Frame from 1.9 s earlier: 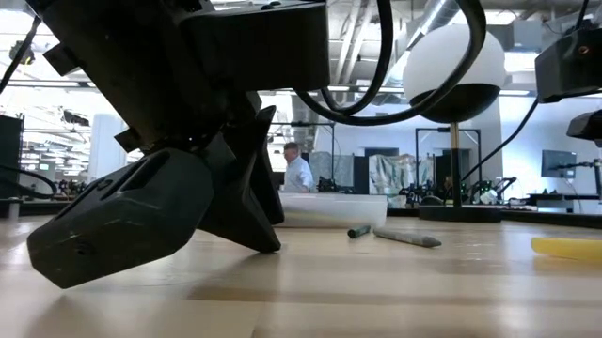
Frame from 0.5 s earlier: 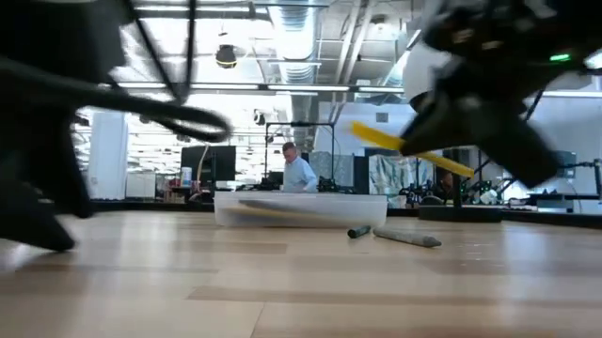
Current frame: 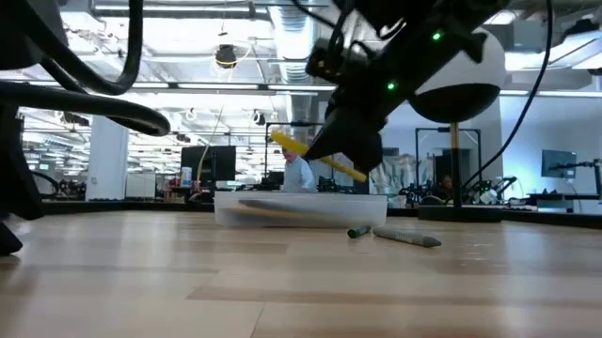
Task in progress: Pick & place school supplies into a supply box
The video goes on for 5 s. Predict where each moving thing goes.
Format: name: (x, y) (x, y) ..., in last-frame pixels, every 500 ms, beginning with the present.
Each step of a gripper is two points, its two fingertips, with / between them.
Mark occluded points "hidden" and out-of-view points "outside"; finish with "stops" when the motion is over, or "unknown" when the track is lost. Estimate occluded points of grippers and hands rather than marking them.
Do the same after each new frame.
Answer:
yellow pen: (318, 157) (313, 169) (315, 210) stops
dark green crayon: (359, 231) (359, 231) (359, 231) (359, 231) (359, 231) (359, 231) (357, 231) (355, 231) (369, 232) (382, 234) (379, 234)
grey crayon: (407, 238) (407, 238) (407, 238) (407, 238) (407, 238) (407, 238) (407, 238) (407, 238) (426, 241) (444, 245) (442, 246)
robot's left gripper: (22, 217)/outside (35, 206)/(7, 237) (127, 150)/(117, 176) (274, 148)/(276, 168) (354, 210)/(360, 224) (361, 214)/(368, 225) (347, 224)/(357, 236) (328, 252)/(332, 265) (318, 263)/(318, 270) (316, 266)/(316, 269) (318, 257)/(317, 265)
robot's right gripper: (309, 155)/(310, 153) (303, 169)/(304, 165) (337, 133)/(339, 123) (482, 63)/(470, 67) outside/(593, 81) outside/(597, 104) outside/(600, 100) outside stops

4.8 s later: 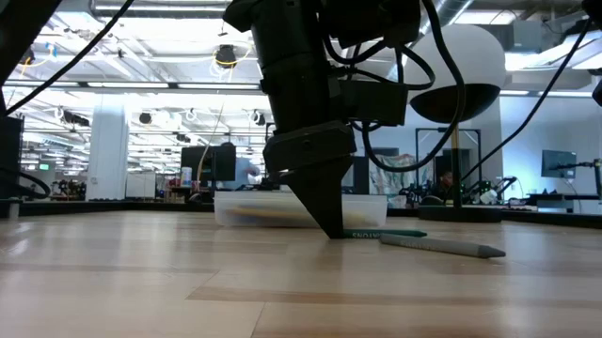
dark green crayon: (379, 234) (379, 234) (379, 234) (380, 234) (382, 234) (385, 235) (379, 227) (360, 212) (341, 201) (322, 168) (300, 174)
robot's left gripper: (312, 265)/(311, 270) (329, 251)/(329, 261) (346, 253)/(348, 260) (360, 249)/(364, 255) (362, 248)/(364, 252) (361, 248)/(361, 249) (349, 238)/(350, 241) (336, 212)/(337, 215) (317, 202)/(317, 205) (305, 159)/(305, 162) (276, 172)/(277, 175)
robot's right gripper: outside outside outside/(581, 106) stops

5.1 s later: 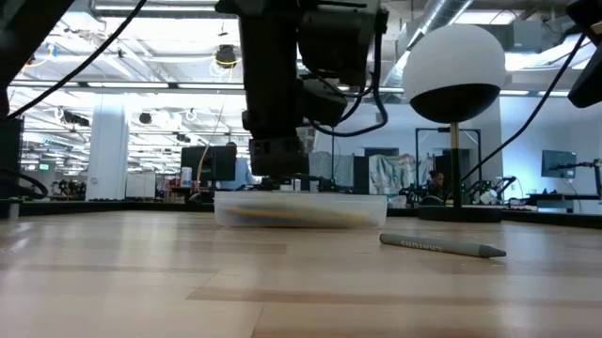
grey crayon: (442, 246) (442, 246) (442, 246) (442, 246) (442, 246) (384, 247) (384, 247) (375, 244) (374, 244) (369, 242) (353, 220)
robot's left gripper: (275, 171)/(276, 175) (279, 164)/(277, 178) (316, 160)/(311, 176) (422, 173)/(418, 185) (449, 213)/(445, 223) (437, 274)/(432, 287) (411, 266)/(410, 276) (362, 261)/(361, 270) (326, 267)/(324, 271) (328, 257)/(328, 259) (318, 230)/(318, 231)
robot's right gripper: outside/(582, 102) outside/(582, 101) outside/(582, 100) outside outside outside outside outside outside outside outside

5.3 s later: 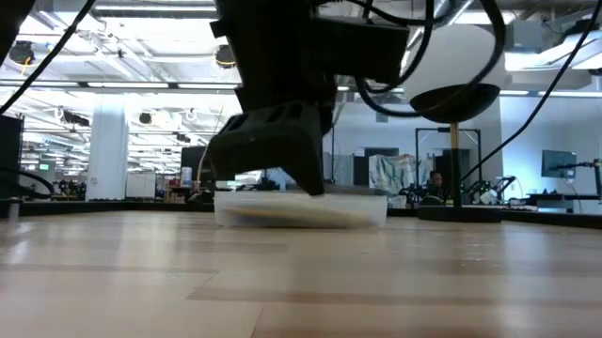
grey crayon: (337, 190) (293, 147) (290, 162) (290, 172) hidden hidden hidden hidden hidden hidden hidden
robot's left gripper: (319, 190)/(318, 191) (277, 142)/(277, 143) (274, 156)/(273, 160) (276, 160)/(275, 164) (281, 166)/(280, 170) (277, 154)/(274, 170) (274, 100)/(273, 115) (241, 73)/(245, 83) (222, 108)/(230, 111) (224, 118)/(229, 122) (209, 139)/(215, 143)
robot's right gripper: outside outside outside outside outside outside (508, 90)/(497, 92) (428, 95)/(430, 89) (352, 129)/(359, 123) (315, 131)/(322, 127) (293, 125)/(296, 125)

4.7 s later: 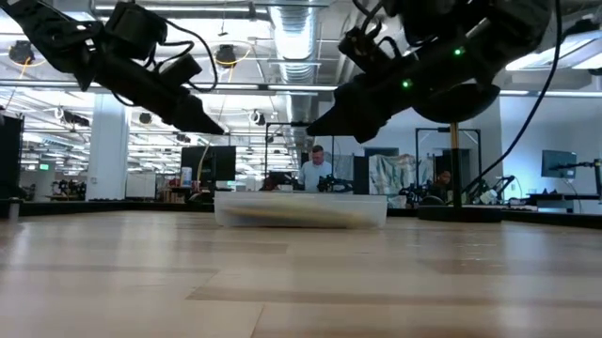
yellow pen: (315, 210) (315, 210) (315, 210) (315, 210) (315, 210) (315, 210) (322, 211) (369, 197) (379, 217) stops
translucent supply box with grey hinged lid: (301, 209) (301, 209) (301, 209) (301, 209) (301, 209) (302, 209) (305, 211) (303, 192) (304, 213) stops
robot's left gripper: (219, 126)/(225, 130) (208, 142)/(213, 146) (207, 143)/(213, 148) (201, 171)/(207, 176) (208, 178)/(215, 183) (208, 178)/(214, 184) (202, 179)/(208, 186) (213, 191)/(215, 196) (217, 196)/(214, 199) (219, 219)/(209, 222) (223, 222)/(211, 225)
robot's right gripper: (308, 132)/(313, 128) (292, 131)/(294, 131) (272, 147)/(275, 145) (274, 171)/(283, 172) (284, 185)/(293, 186) (288, 194)/(297, 194) (277, 196)/(283, 195) (280, 194)/(279, 189) (312, 185)/(310, 178) (427, 191)/(419, 183) (466, 243)/(471, 237)

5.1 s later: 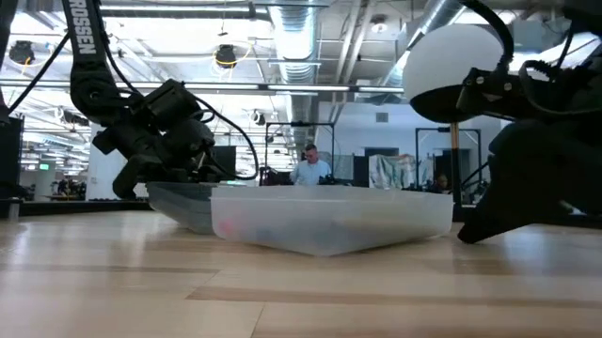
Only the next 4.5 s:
translucent supply box with grey hinged lid: (304, 217) (272, 211) (245, 208) (247, 214) (251, 218) (251, 211) (261, 189) (268, 169) (276, 169) (300, 200)
robot's left gripper: (222, 223)/(208, 225) (210, 233)/(193, 232) (201, 238)/(182, 236) (164, 243)/(140, 237) (147, 239)/(118, 235) (141, 227)/(106, 224) (178, 196)/(151, 198) (207, 128)/(183, 127) (238, 100)/(218, 98) (246, 128)/(232, 127)
robot's right gripper: (461, 244)/(466, 238) (425, 236)/(427, 227) (423, 240)/(425, 230) (451, 248)/(448, 237) (440, 244)/(436, 236) (417, 234)/(416, 226) (412, 232)/(412, 224) (410, 230)/(409, 222) (374, 219)/(376, 211) (386, 204)/(390, 197)

